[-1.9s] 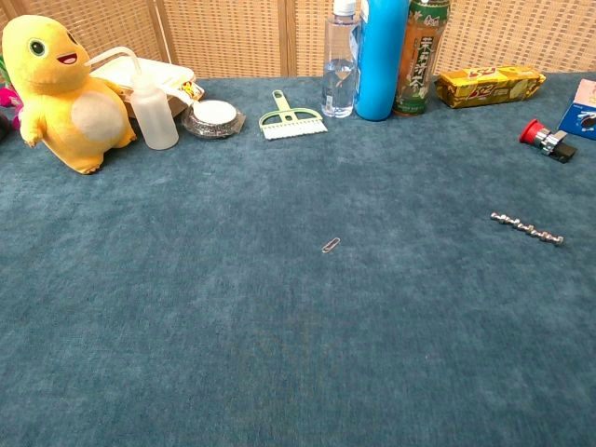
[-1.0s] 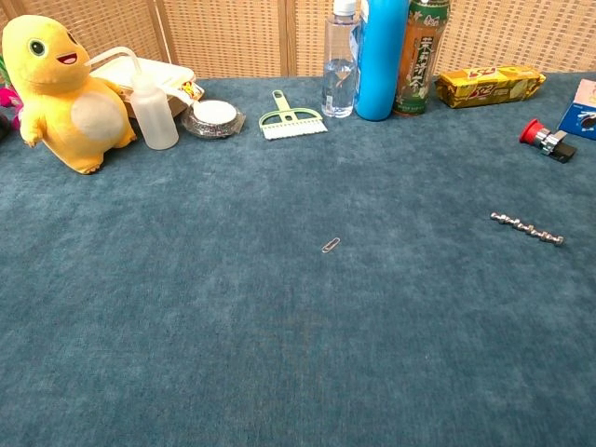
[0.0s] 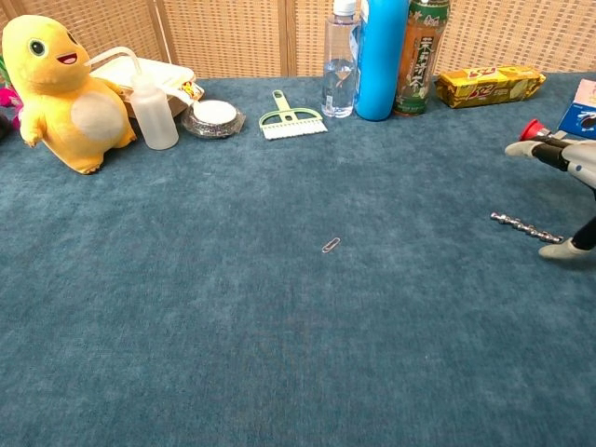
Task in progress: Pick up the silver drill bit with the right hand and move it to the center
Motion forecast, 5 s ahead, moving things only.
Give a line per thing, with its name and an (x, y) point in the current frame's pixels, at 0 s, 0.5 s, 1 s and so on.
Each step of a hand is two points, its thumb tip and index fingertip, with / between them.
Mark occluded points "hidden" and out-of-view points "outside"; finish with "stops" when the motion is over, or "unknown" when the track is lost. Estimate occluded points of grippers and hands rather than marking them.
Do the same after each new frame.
right robot hand: (541, 251)/(508, 150) (549, 247)/(520, 148) (554, 243)/(525, 145) (551, 230)/(524, 135) (535, 222)/(507, 126) (499, 227)/(482, 174) (493, 231)/(487, 196) (498, 235)/(492, 202) (494, 232)/(492, 206) (492, 230)/(490, 210) (492, 230)/(490, 213)

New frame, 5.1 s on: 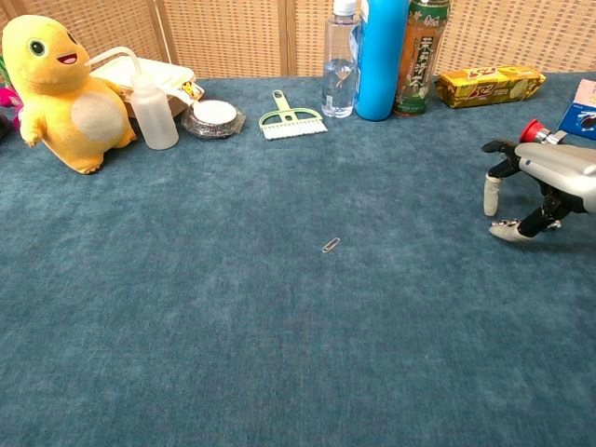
silver drill bit: (527, 224) (527, 224) (527, 224) (526, 223) (526, 224) (526, 225) (516, 220) (462, 212) (377, 214) (315, 195) (270, 200)
right robot hand: (492, 230)/(490, 213) (494, 232)/(491, 216) (494, 230)/(493, 216) (494, 227)/(490, 215) (495, 228)/(493, 218) (495, 230)/(495, 221) (485, 222)/(486, 213) (431, 214)/(432, 206) (348, 206)/(350, 198) (286, 176)/(288, 167) (243, 176)/(247, 169)

